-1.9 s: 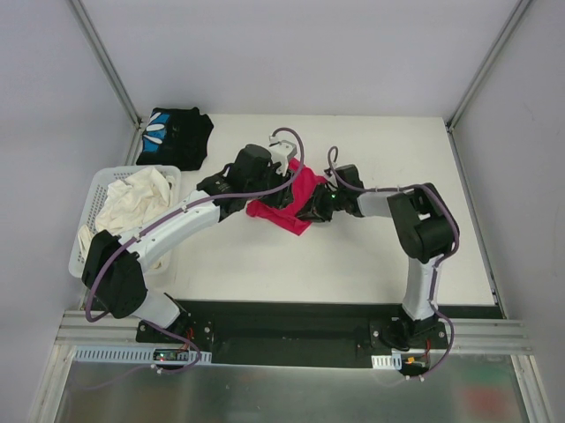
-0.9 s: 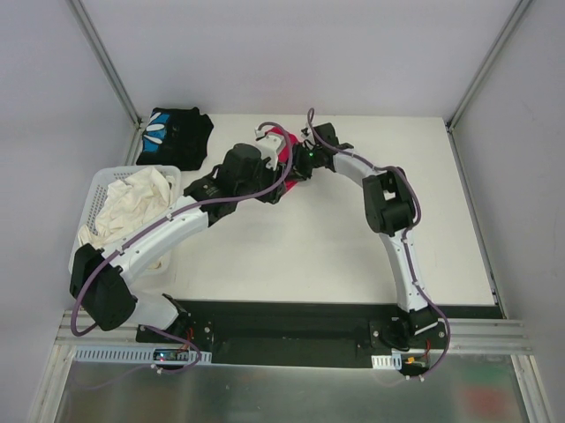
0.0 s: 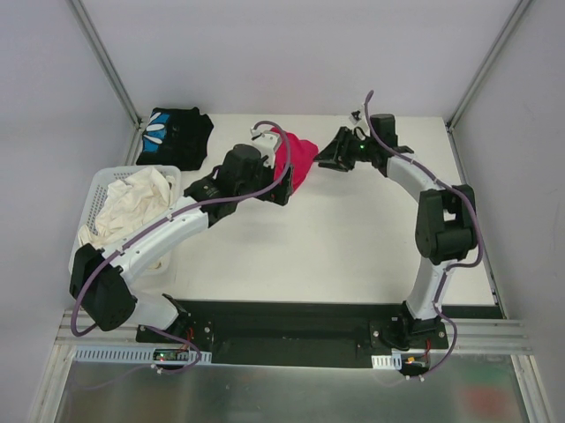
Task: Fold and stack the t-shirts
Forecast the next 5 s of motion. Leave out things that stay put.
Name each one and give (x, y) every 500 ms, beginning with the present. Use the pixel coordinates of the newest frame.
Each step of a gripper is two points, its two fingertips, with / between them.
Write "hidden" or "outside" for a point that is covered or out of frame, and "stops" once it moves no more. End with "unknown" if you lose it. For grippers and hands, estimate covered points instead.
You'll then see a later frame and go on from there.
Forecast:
black t-shirt with blue print: (175, 138) (175, 138) (175, 138) (175, 138) (175, 138) (175, 138) (176, 139) (177, 140) (197, 147) (228, 158) (230, 160)
robot's left gripper: (261, 178)/(291, 189) (246, 156)/(276, 166) (228, 157)/(258, 166) (203, 149)/(233, 150) (179, 151)/(208, 149) (169, 145)/(197, 143) (176, 161)/(199, 161) (189, 166)/(193, 166) (207, 175)/(211, 176) (241, 185)/(244, 186) (231, 179)/(257, 186)
robot's right gripper: (314, 160)/(319, 164) (322, 170)/(327, 176) (322, 169)/(327, 175) (327, 188)/(332, 195) (330, 210)/(335, 215) (332, 213)/(338, 218) (338, 215)/(344, 219) (343, 211)/(349, 215) (340, 201)/(346, 206) (338, 196)/(344, 201) (333, 176)/(339, 183)

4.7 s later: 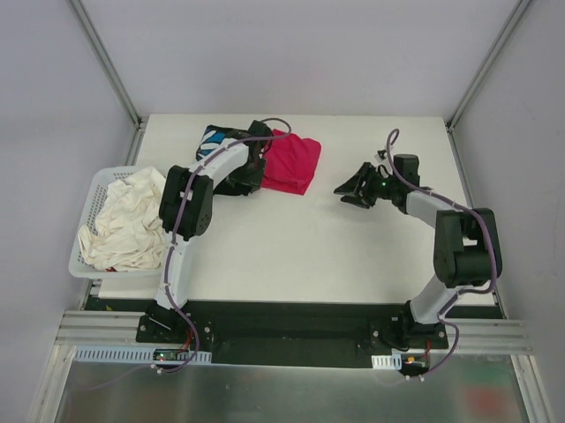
red t-shirt: (288, 162) (288, 162) (288, 162) (288, 162) (288, 163) (309, 172) (339, 180) (344, 182) (345, 185) (344, 193) (343, 199)
robot's left gripper: (234, 186)/(250, 191) (234, 172)/(262, 179) (243, 164)/(271, 172) (243, 168)/(271, 177) (241, 163)/(270, 171) (237, 163)/(266, 171) (237, 167)/(265, 175) (213, 176)/(239, 182) (219, 178)/(241, 183) (225, 180)/(246, 185) (235, 187)/(256, 194)
robot's right gripper: (335, 191)/(341, 198) (329, 172)/(335, 179) (317, 159)/(322, 165) (308, 160)/(313, 167) (308, 165)/(309, 166) (332, 175)/(332, 176) (363, 175)/(363, 176) (367, 175)/(367, 176) (367, 177)/(367, 178) (368, 201)/(369, 202) (369, 202)/(372, 206)

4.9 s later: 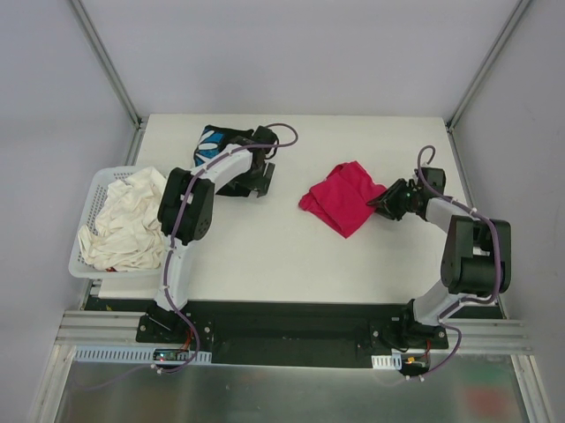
black t-shirt with blue print: (229, 161) (235, 167) (243, 173) (245, 176) stops
robot's left gripper: (235, 187)/(256, 194) (242, 187)/(256, 192) (264, 197)/(278, 203) (268, 195)/(287, 202) (279, 155)/(304, 163) (299, 186)/(318, 193) (306, 181)/(323, 184) (302, 186)/(318, 187) (311, 187)/(326, 186) (324, 197)/(337, 196) (327, 200)/(339, 199)
robot's right gripper: (369, 203)/(372, 208) (369, 202)/(372, 207) (368, 204)/(372, 209) (368, 202)/(375, 213) (382, 204)/(389, 215) (379, 204)/(386, 215) (378, 205)/(384, 215) (376, 207)/(383, 218) (376, 207)/(382, 218) (373, 209)/(379, 220) (362, 204)/(368, 213)

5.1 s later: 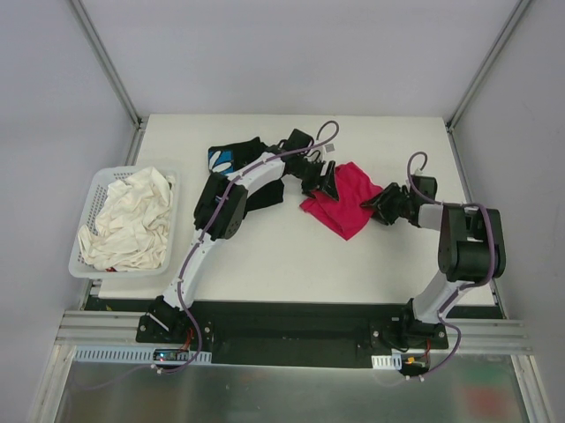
red t-shirt: (343, 200) (341, 198) (331, 187) (313, 165) (285, 154) (256, 145) (253, 154) (279, 168) (282, 173) (276, 172) (266, 177)
robot's left gripper: (327, 200)/(339, 199) (328, 203)/(331, 203) (320, 183)/(322, 183) (300, 161)/(302, 161) (276, 146)/(279, 146) (244, 139)/(247, 138) (231, 174)/(234, 174) (253, 170)/(259, 168) (249, 161)/(253, 160) (246, 162)/(251, 160) (243, 170)/(248, 169)
robot's right gripper: (361, 205)/(366, 212) (362, 207)/(364, 209) (354, 193)/(355, 195) (335, 169)/(336, 171) (310, 149)/(311, 151) (281, 140)/(283, 141) (270, 167)/(272, 169) (298, 159)/(300, 160) (292, 150)/(294, 152) (288, 151)/(290, 152) (261, 165)/(263, 166)

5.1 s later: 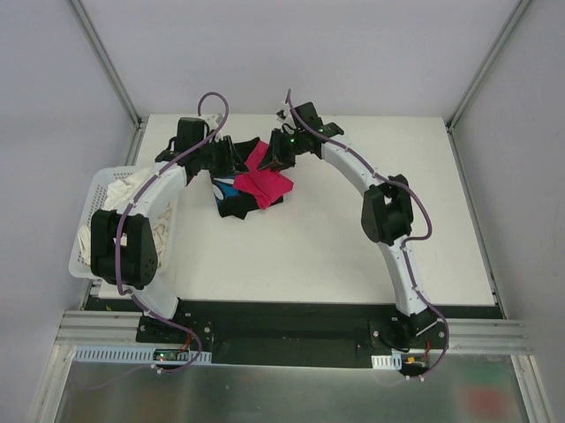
red t-shirt: (264, 178) (285, 183) (306, 189) (318, 202) (326, 206) (333, 209) stops
robot's left gripper: (243, 170)/(248, 169) (243, 171)/(249, 169) (243, 169)/(249, 168) (246, 166)/(252, 165) (253, 170)/(259, 169) (261, 175)/(268, 174) (296, 199)/(303, 199) (303, 194)/(310, 193) (306, 199)/(313, 199) stops
robot's right gripper: (261, 169)/(263, 170) (300, 163)/(302, 164) (330, 179)/(332, 180) (343, 206)/(345, 207) (356, 211)/(364, 217) (361, 203)/(376, 214) (360, 191)/(373, 200) (360, 187)/(372, 197) (359, 186)/(371, 195) (358, 188)/(369, 197) (356, 187)/(366, 196)

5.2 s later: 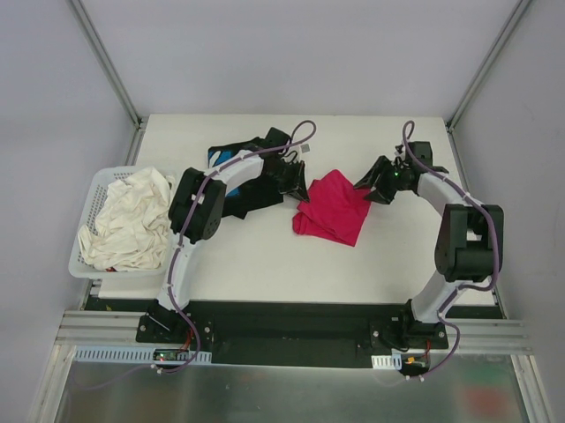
red t-shirt: (333, 209) (325, 209) (321, 209) (319, 213) (314, 219) stops
robot's left gripper: (309, 200)/(310, 200) (309, 189)/(310, 188) (309, 194)/(309, 194) (307, 205)/(308, 205) (295, 232)/(295, 232) (292, 238)/(307, 240) (285, 210)/(309, 216) (277, 213)/(301, 219) (270, 208)/(293, 212) (275, 211)/(297, 214) (281, 210)/(302, 212)
robot's right gripper: (355, 188)/(365, 197) (351, 195)/(360, 204) (349, 195)/(359, 205) (349, 192)/(360, 202) (351, 191)/(361, 201) (355, 182)/(366, 192) (354, 193)/(365, 203) (351, 197)/(363, 207) (351, 197)/(363, 207) (350, 198)/(361, 207) (346, 212)/(357, 222)

